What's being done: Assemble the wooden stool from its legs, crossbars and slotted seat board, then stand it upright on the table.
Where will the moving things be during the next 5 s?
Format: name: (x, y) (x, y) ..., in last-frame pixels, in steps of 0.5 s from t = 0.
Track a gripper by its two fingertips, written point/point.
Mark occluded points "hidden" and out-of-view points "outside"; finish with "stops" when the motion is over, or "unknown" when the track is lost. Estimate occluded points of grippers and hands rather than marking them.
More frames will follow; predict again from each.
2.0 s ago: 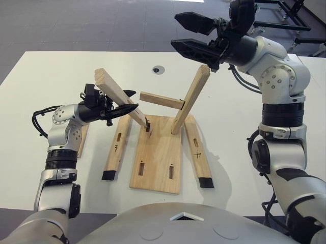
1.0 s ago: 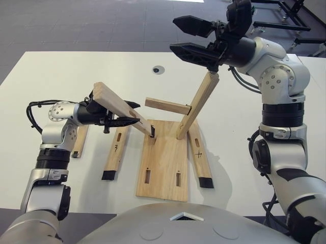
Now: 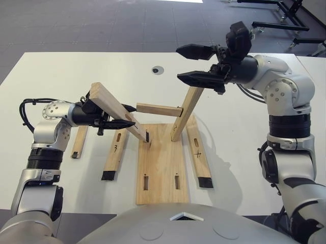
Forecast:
wooden leg marked 1: (118, 111) (117, 111) (118, 110) (120, 106) (124, 105) (127, 103) (132, 103) stops
left gripper: (136, 123)/(137, 110) (135, 123)/(137, 110) (135, 119)/(136, 107) (136, 114)/(137, 103) (139, 113)/(140, 103) (142, 110)/(143, 101) (147, 112)/(148, 103) (147, 114)/(149, 103) stops
right gripper: (177, 76)/(176, 50) (191, 99)/(184, 70) (191, 101)/(183, 72) (189, 102)/(182, 73) (187, 103)/(179, 73) (185, 103)/(178, 73) (185, 105)/(178, 74) (181, 62)/(171, 23) (135, 78)/(143, 28) (144, 103)/(145, 68) (147, 106)/(146, 74)

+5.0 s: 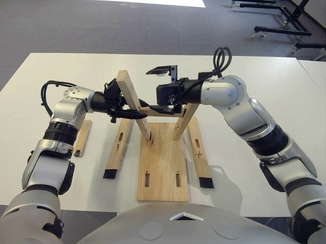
slotted wooden seat board: (163, 161) (162, 161) (161, 161) (160, 161) (157, 161) (156, 160) (155, 160) (155, 160) (166, 159) (173, 155) (174, 155)
wooden leg marked 1: (133, 104) (134, 105) (134, 106) (133, 106) (132, 106) (131, 105) (130, 105) (130, 105) (137, 104) (143, 103) (143, 102)
wooden leg marked 2: (192, 107) (194, 107) (194, 107) (191, 108) (189, 107) (189, 108) (188, 108) (188, 108) (194, 103) (199, 99) (199, 98)
short wooden crossbar: (161, 112) (163, 113) (163, 114) (161, 114) (159, 114) (159, 114) (158, 114) (158, 114) (165, 112) (170, 108) (170, 108)
left gripper: (148, 115)/(149, 105) (149, 118)/(151, 107) (149, 120)/(151, 109) (148, 120)/(149, 109) (146, 120)/(148, 108) (146, 129)/(142, 106) (126, 106)/(118, 87) (111, 18)/(88, 15) (152, 45)/(137, 30) (155, 34)/(141, 14) (147, 46)/(131, 30)
right gripper: (147, 106)/(146, 74) (205, 63)/(211, 37) (230, 52)/(239, 30) (207, 91)/(209, 69) (193, 106)/(197, 86) (202, 107)/(206, 88) (209, 76)/(214, 52) (197, 55)/(200, 15) (169, 108)/(168, 77) (174, 99)/(173, 68) (187, 88)/(189, 61)

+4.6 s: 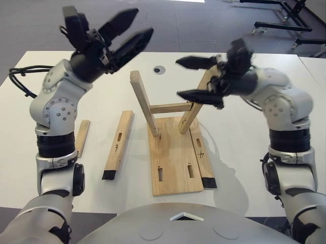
slotted wooden seat board: (174, 155) (174, 155) (173, 155) (172, 154) (165, 152) (155, 151) (162, 151) stops
wooden leg marked 1: (144, 102) (143, 102) (142, 103) (141, 102) (138, 99) (132, 95) (135, 98) stops
wooden leg marked 2: (200, 98) (199, 98) (198, 98) (197, 98) (193, 98) (186, 99) (190, 98) stops
short wooden crossbar: (171, 108) (170, 108) (169, 108) (168, 107) (165, 106) (159, 104) (162, 106) stops
short wooden crossbar: (81, 139) (81, 139) (81, 139) (81, 139) (81, 139) (81, 139) (81, 139) (81, 139) (85, 139) (70, 95) (99, 34)
left gripper: (153, 28)/(138, 9) (146, 50)/(129, 35) (138, 73)/(120, 62) (131, 90)/(113, 82) (129, 87)/(111, 79) (126, 90)/(109, 80) (118, 109)/(101, 101) (92, 142)/(74, 141) (88, 146)/(77, 146) (74, 109)/(63, 109) (101, 52)/(89, 46)
right gripper: (177, 93)/(176, 62) (190, 87)/(193, 61) (203, 81)/(210, 60) (211, 77)/(221, 61) (204, 86)/(212, 68) (194, 94)/(201, 77) (199, 97)/(208, 81) (210, 99)/(220, 82) (206, 96)/(216, 79) (220, 59)/(246, 55) (218, 25)/(245, 30)

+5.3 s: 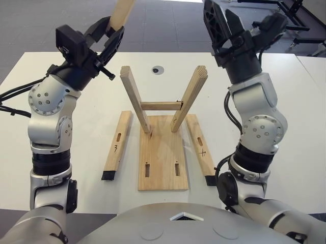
short wooden crossbar: (124, 6) (178, 29) (176, 32) (217, 28) (243, 39) (217, 98) (216, 119) (210, 122) (216, 103) (222, 85) (226, 73)
wooden leg marked 4: (202, 149) (202, 149) (202, 149) (202, 149) (202, 149) (202, 149) (202, 149) (202, 149) (204, 145) (205, 141) (206, 137)
left gripper: (124, 26)/(111, 16) (163, 55)/(154, 43) (162, 59)/(153, 47) (145, 54)/(130, 42) (121, 47)/(100, 35) (83, 35)/(57, 28) (78, 44)/(53, 40) (81, 49)/(56, 45) (83, 46)/(59, 42) (86, 43)/(62, 39) (88, 42)/(64, 37)
right gripper: (207, 0)/(227, 9) (164, 16)/(187, 22) (171, 14)/(182, 17) (216, 15)/(225, 17) (244, 30)/(251, 31) (212, 92)/(221, 91) (211, 114)/(219, 111) (205, 117)/(213, 114) (212, 99)/(220, 96) (219, 81)/(226, 79) (223, 69)/(231, 68)

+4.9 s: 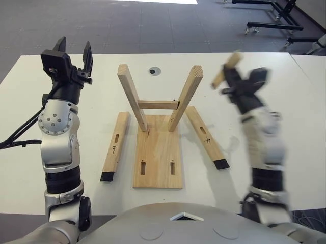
wooden leg marked 1: (132, 97) (129, 97) (125, 98) stops
wooden leg marked 2: (186, 97) (182, 95) (178, 93) (176, 92) stops
short wooden crossbar: (158, 105) (155, 104) (152, 103) stops
short wooden crossbar: (227, 70) (223, 87) (218, 104) (218, 114) (220, 116) (217, 119) (215, 119) (214, 119) (205, 105) (197, 91) (196, 87)
wooden leg marked 4: (206, 137) (207, 138) (208, 138) (209, 138) (209, 138) (208, 138) (207, 138) (206, 138) (200, 123) (194, 108) (194, 104)
left gripper: (88, 41)/(65, 36) (87, 45)/(63, 41) (85, 49)/(61, 45) (85, 52)/(61, 47) (87, 52)/(63, 47) (88, 52)/(65, 47) (91, 52)/(68, 46) (94, 51)/(71, 46) (97, 50)/(75, 44) (101, 48)/(79, 42) (101, 46)/(79, 41)
right gripper: (224, 66)/(232, 65) (219, 82)/(227, 81) (215, 99)/(223, 97) (214, 108)/(222, 107) (215, 110)/(224, 109) (212, 114)/(221, 113) (211, 114)/(220, 113) (209, 114)/(219, 113) (201, 100)/(209, 99) (193, 86)/(200, 85) (193, 82)/(200, 81)

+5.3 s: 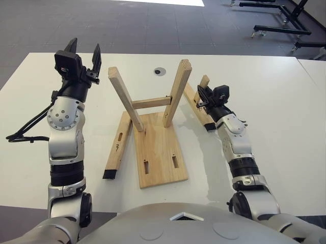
short wooden crossbar: (201, 90) (199, 94) (199, 94) (199, 95) (198, 95) (198, 95) (199, 95) (193, 95) stops
wooden leg marked 4: (197, 106) (195, 109) (195, 111) (195, 111) (195, 111) (195, 111) (195, 111) (192, 110) stops
left gripper: (98, 43)/(76, 38) (97, 47)/(76, 41) (95, 46)/(74, 41) (94, 46)/(72, 40) (94, 45)/(72, 39) (94, 41)/(71, 36) (94, 41)/(72, 35) (100, 44)/(79, 39) (98, 46)/(76, 41) (91, 52)/(69, 48) (92, 54)/(69, 50)
right gripper: (198, 85)/(205, 84) (194, 89)/(202, 88) (190, 99)/(202, 96) (197, 75)/(214, 69) (212, 52)/(230, 47) (207, 42)/(228, 42) (202, 31)/(224, 32) (180, 52)/(198, 50) (215, 38)/(234, 38) (202, 98)/(218, 93) (191, 123)/(203, 115)

